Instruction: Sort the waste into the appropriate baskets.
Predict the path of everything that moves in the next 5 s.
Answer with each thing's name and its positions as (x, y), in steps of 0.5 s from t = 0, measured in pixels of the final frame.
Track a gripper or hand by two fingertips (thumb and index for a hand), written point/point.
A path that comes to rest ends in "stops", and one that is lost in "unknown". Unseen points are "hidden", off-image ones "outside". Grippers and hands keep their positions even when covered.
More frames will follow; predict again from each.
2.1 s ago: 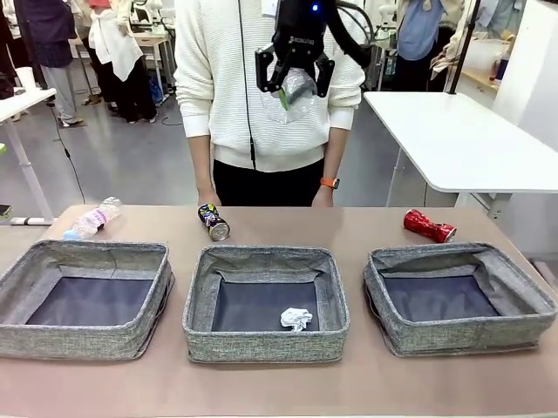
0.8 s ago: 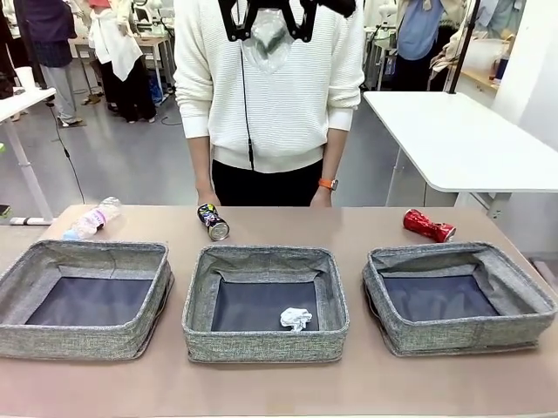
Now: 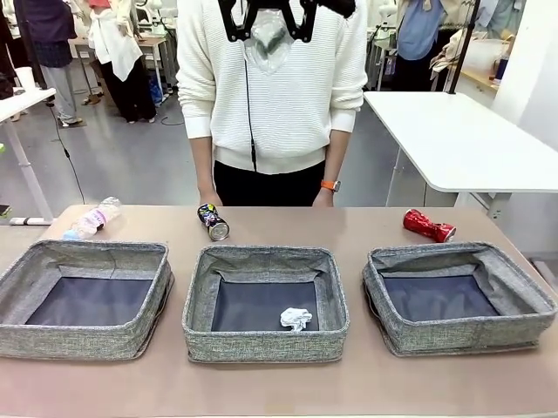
clear plastic cup: (268, 41) (268, 41) (268, 41) (268, 41) (277, 53) (321, 88) (414, 163) (464, 219) (472, 235) (460, 254) (442, 286)
hand on the right: (314, 211)/(320, 222) (314, 210)/(320, 221) (311, 183)/(308, 187) (371, 179)/(405, 197) (372, 181)/(409, 202) (374, 183)/(412, 205) (376, 183)/(414, 204) (378, 183)/(416, 204) (379, 184)/(417, 205) stops
robot's right gripper: (269, 65)/(266, 65) (269, 65)/(266, 65) (269, 65)/(266, 65) (269, 65)/(266, 65) (270, 66)/(267, 66) (314, 106)/(311, 106) (408, 178)/(406, 177) (453, 223)/(451, 223) (458, 240)/(453, 238) (465, 244)/(445, 234) (478, 244)/(436, 222)

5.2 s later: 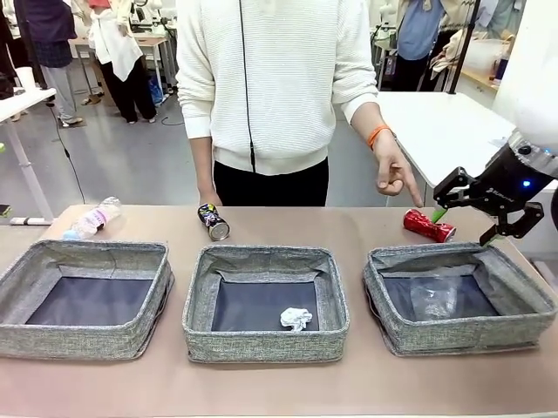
clear plastic cup: (434, 299) (455, 296) stops
hand on the left: (221, 208)/(214, 219) (214, 209)/(208, 220) (196, 208)/(190, 220) (199, 207)/(192, 220) (201, 207)/(195, 219) (214, 203)/(206, 212) (215, 170)/(218, 186) (217, 168)/(211, 189) stops
hand on the right: (382, 186)/(420, 206) (303, 175)/(294, 178) (308, 207)/(314, 218) (306, 208)/(312, 218) (304, 208)/(310, 219) (314, 210)/(320, 221) stops
robot's left gripper: outside/(6, 209) outside/(6, 209) outside/(6, 209) outside/(6, 209) outside/(6, 209) outside/(6, 209) outside/(6, 209) outside/(6, 209) (56, 172)/(40, 218) (148, 198)/(110, 226) (126, 187)/(91, 217)
robot's right gripper: (479, 243)/(434, 219) (426, 213)/(395, 179) (410, 185)/(393, 143) (410, 192)/(389, 152) stops

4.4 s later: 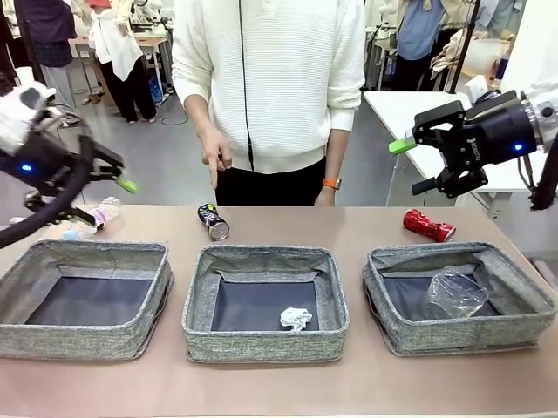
robot's left gripper: (137, 193)/(100, 222) (127, 187)/(92, 218) (169, 167)/(130, 194) (219, 184)/(181, 195) (231, 204)/(196, 213) (233, 201)/(198, 210) (231, 217)/(196, 223) (227, 215)/(194, 223) (226, 219)/(195, 228) (216, 224)/(205, 228) (215, 224)/(210, 226)

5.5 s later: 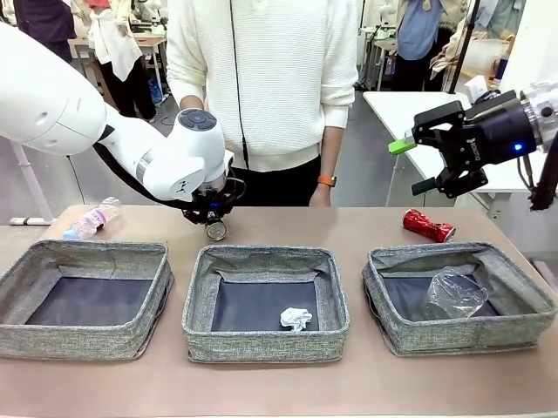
crushed black can: (214, 222) (221, 222) (230, 211) (245, 203) (268, 149) (289, 75) (294, 52) stops
hand on the left: (217, 166)/(212, 187) (208, 184)/(203, 200) (192, 201)/(185, 213) (189, 206)/(182, 217) (194, 206)/(187, 218) (203, 207)/(196, 218) (218, 207)/(211, 219) (222, 208)/(215, 219) (222, 208)/(215, 219) (210, 206)/(198, 219) (192, 201)/(170, 218)
hand on the right: (310, 208)/(316, 219) (304, 207)/(311, 219) (294, 207)/(300, 218) (289, 207)/(296, 218) (292, 207)/(298, 219) (299, 208)/(305, 219) (311, 209)/(317, 220) (317, 211)/(322, 223) stops
robot's left gripper: (217, 223)/(207, 226) (227, 226)/(215, 229) (242, 200)/(229, 203) (242, 202)/(228, 205) (296, 142)/(278, 150) (306, 70)/(284, 82) (312, 51)/(290, 65) stops

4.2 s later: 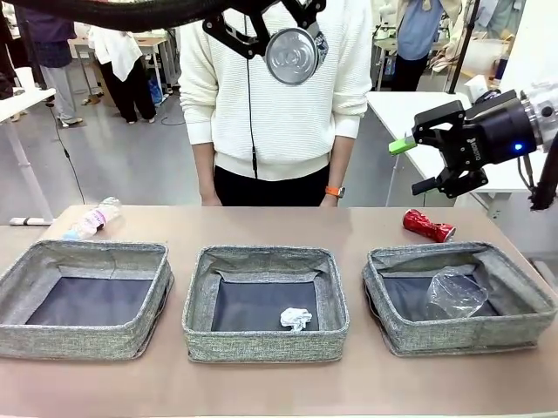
crushed black can: (296, 55) (296, 55) (296, 55) (272, 73) (154, 165) (55, 219) (34, 222) (54, 234) (84, 276) (76, 316) (59, 321)
hand on the left: (221, 208)/(214, 219) (203, 204)/(187, 219) (184, 199)/(159, 218) (169, 196)/(137, 218) (169, 195)/(136, 217) (168, 194)/(135, 217) (166, 194)/(134, 216) (166, 194)/(133, 216) (167, 194)/(136, 214) (195, 183)/(191, 194) (203, 194)/(202, 204)
hand on the right: (319, 212)/(323, 225) (318, 212)/(323, 224) (318, 211)/(322, 223) (317, 211)/(322, 223) (316, 211)/(321, 223) (315, 211)/(320, 223) (315, 211)/(319, 223) (315, 211)/(319, 223) (314, 211)/(319, 223) (310, 211)/(315, 222) (299, 209)/(304, 221)
robot's left gripper: (314, 53)/(292, 67) (314, 53)/(292, 67) (314, 53)/(292, 67) (314, 53)/(292, 67) (227, 118)/(206, 128) (39, 250)/(16, 265) (50, 212)/(33, 227) (77, 226)/(44, 252) (79, 220)/(40, 251) (92, 187)/(57, 234) (31, 76)/(55, 148)

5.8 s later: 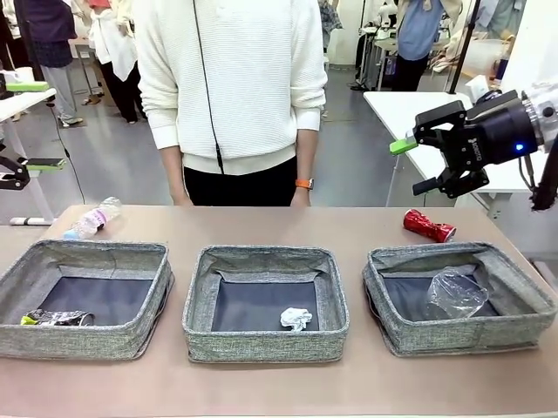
hand on the left: (193, 206)/(186, 219) (201, 204)/(194, 214) (175, 187)/(157, 199) (149, 171)/(120, 185) (150, 170)/(121, 185) (151, 170)/(122, 185) (151, 170)/(123, 185) (152, 170)/(124, 185) (153, 171)/(125, 186) stops
hand on the right: (290, 209)/(296, 220) (294, 210)/(300, 221) (300, 209)/(306, 220) (306, 208)/(312, 219) stops
robot's left gripper: (46, 91)/(61, 159) (45, 91)/(61, 159) (45, 91)/(61, 159) (45, 91)/(61, 160) (97, 173)/(81, 203) (81, 224)/(53, 210) (48, 220)/(23, 192) (56, 227)/(38, 202) (66, 187)/(58, 176) (95, 205)/(79, 199) (100, 217)/(76, 207)

